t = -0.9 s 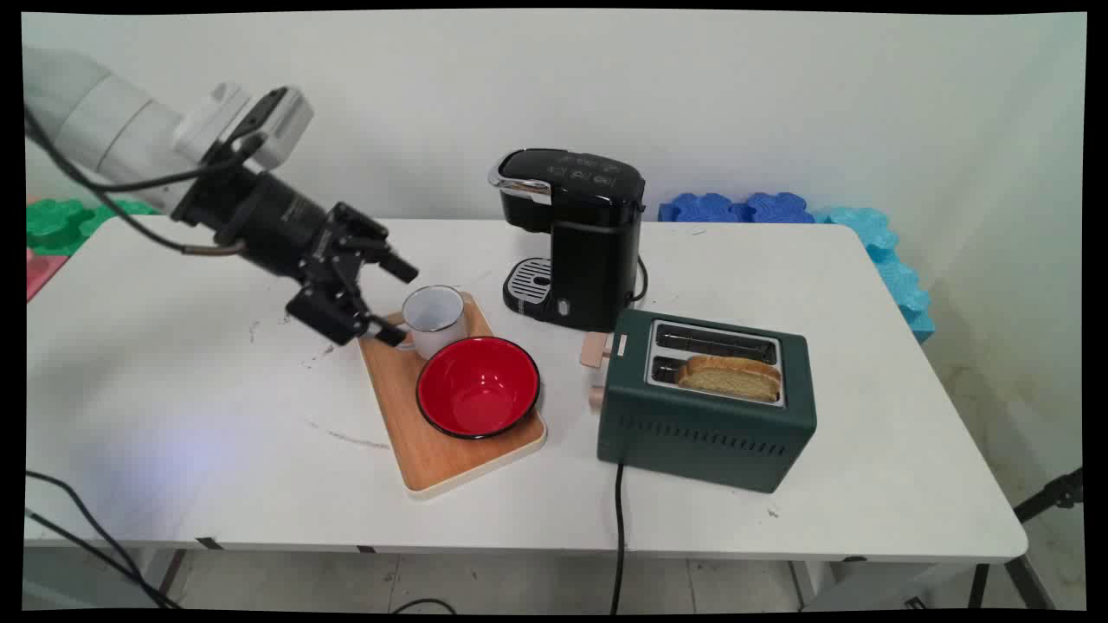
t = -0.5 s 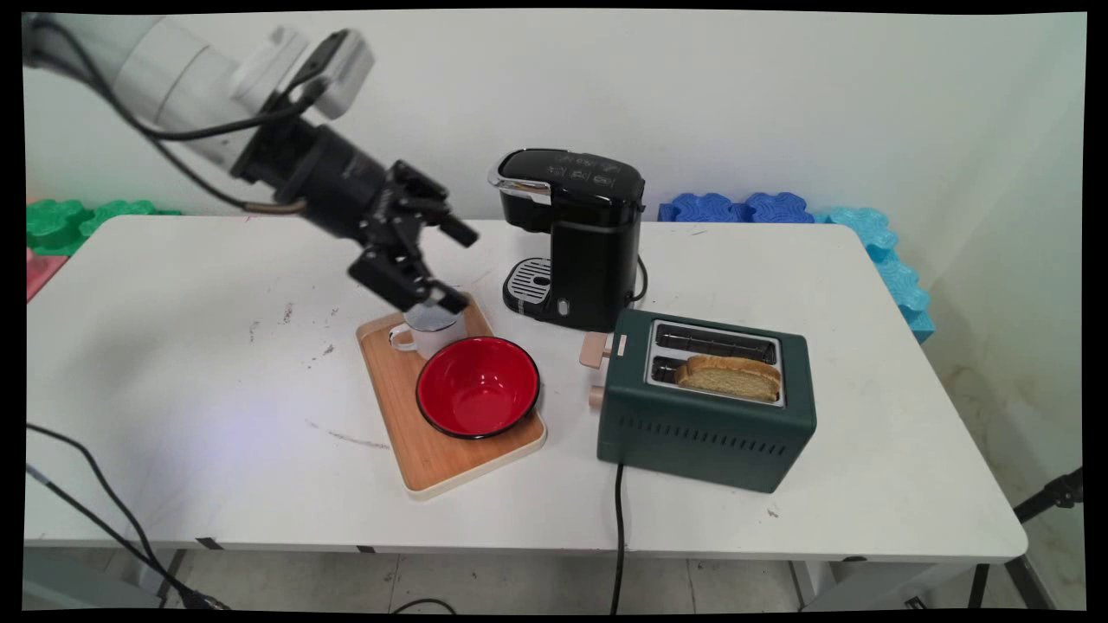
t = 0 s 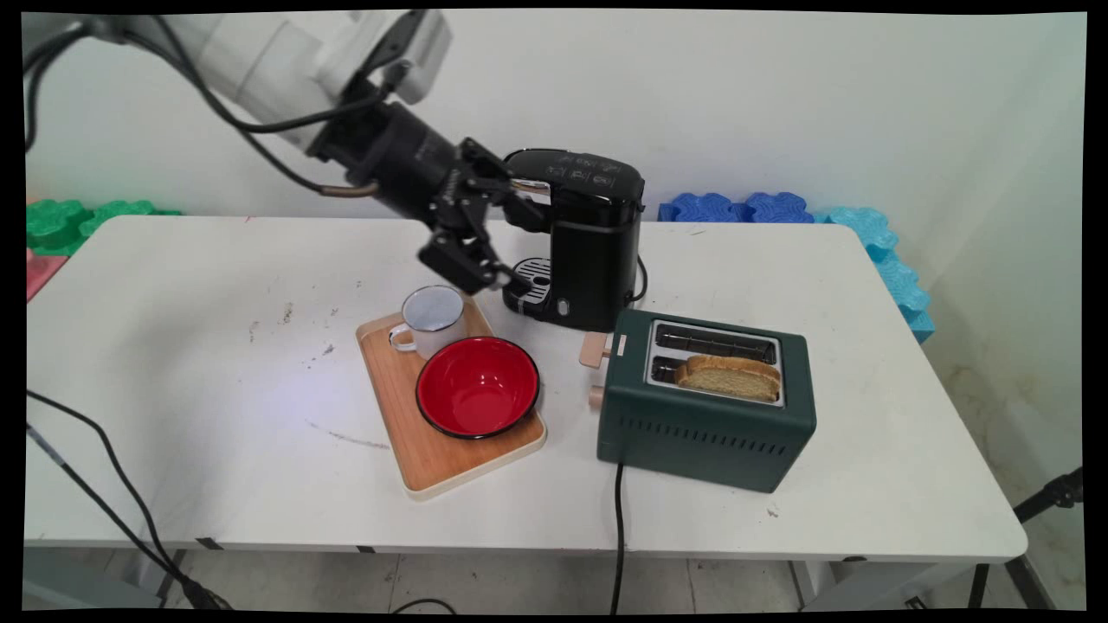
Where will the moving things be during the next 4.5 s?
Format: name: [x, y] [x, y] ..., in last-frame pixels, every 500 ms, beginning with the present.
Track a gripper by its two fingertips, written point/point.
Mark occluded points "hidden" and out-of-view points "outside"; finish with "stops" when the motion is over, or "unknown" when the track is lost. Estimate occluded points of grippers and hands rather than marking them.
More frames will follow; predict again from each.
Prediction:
pink toaster lever: [594, 350] [594, 350] [594, 350] [594, 350] [594, 350] [592, 354] [592, 360] [590, 367] stops
black robot gripper: [540, 227]/[526, 289] [579, 256]/[573, 279] [588, 283]/[584, 296] [592, 308]/[589, 315] [594, 330]/[590, 337] [595, 347]/[592, 354] [597, 353]/[593, 360] [596, 360]/[592, 367] stops

